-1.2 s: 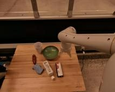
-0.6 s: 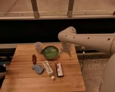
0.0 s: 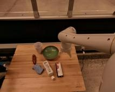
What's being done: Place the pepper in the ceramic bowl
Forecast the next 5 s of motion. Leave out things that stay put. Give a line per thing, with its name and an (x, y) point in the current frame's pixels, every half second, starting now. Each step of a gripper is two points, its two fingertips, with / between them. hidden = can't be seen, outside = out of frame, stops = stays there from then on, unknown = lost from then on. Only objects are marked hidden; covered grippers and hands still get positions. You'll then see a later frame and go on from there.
robot's right gripper: (60, 55)/(70, 56) (60, 55)/(70, 56) (56, 52)/(67, 52) (45, 47)/(55, 46) (39, 46)/(49, 44) (38, 46)/(48, 45) (25, 52)/(36, 49) (24, 56)/(35, 53) (26, 58)/(35, 54) (28, 60)/(37, 57) (28, 60)/(37, 57)

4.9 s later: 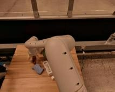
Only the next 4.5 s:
dark red pepper: (34, 59) (34, 59) (34, 59) (34, 57) (36, 51) (42, 47) (47, 49) (47, 51) (47, 51) (48, 51)
robot's right gripper: (28, 60)/(37, 57) (29, 61)/(37, 59) (33, 60)/(34, 60) (33, 58)/(33, 58) (33, 51)/(34, 51) (43, 46)/(44, 46) (46, 49)/(47, 49) (47, 51)/(47, 51) (45, 51)/(48, 51) (42, 51)/(51, 50)

